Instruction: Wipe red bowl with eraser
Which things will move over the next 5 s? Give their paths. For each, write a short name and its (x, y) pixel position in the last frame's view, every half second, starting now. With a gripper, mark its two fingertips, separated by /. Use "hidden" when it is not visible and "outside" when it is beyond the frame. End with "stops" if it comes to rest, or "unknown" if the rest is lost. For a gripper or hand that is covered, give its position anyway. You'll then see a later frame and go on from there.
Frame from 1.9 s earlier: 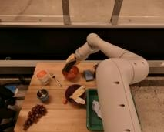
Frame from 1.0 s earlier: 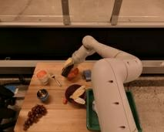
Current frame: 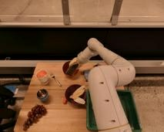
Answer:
black eraser: (72, 69) (73, 65) (68, 66) (68, 65) (72, 66) (73, 67) (69, 65) (69, 66) (73, 66) (72, 62) (73, 64)
robot's right gripper: (74, 67)/(75, 67) (75, 63)/(75, 63) (71, 63)/(72, 64) (71, 62)/(72, 62) (74, 64)/(75, 65) (78, 64)/(78, 65) (72, 61)/(73, 61) (72, 63)/(73, 63) (76, 63)/(77, 63) (74, 60)/(75, 60) (72, 63)/(72, 64)

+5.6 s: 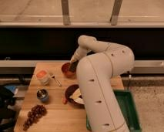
black eraser: (74, 66) (75, 67) (76, 68) (76, 67) (68, 63) (70, 65) (75, 70) (69, 68) (74, 68) (72, 65) (75, 68)
red bowl: (69, 70) (70, 70) (71, 71) stops
robot's right gripper: (77, 64)/(77, 64) (72, 63)/(73, 63) (77, 66)/(78, 66) (79, 64)/(80, 65) (71, 61)/(72, 61) (74, 63)/(75, 63) (78, 67)/(78, 68) (72, 65)/(73, 66) (77, 65)/(78, 66) (75, 63)/(75, 63) (77, 65)/(78, 65)

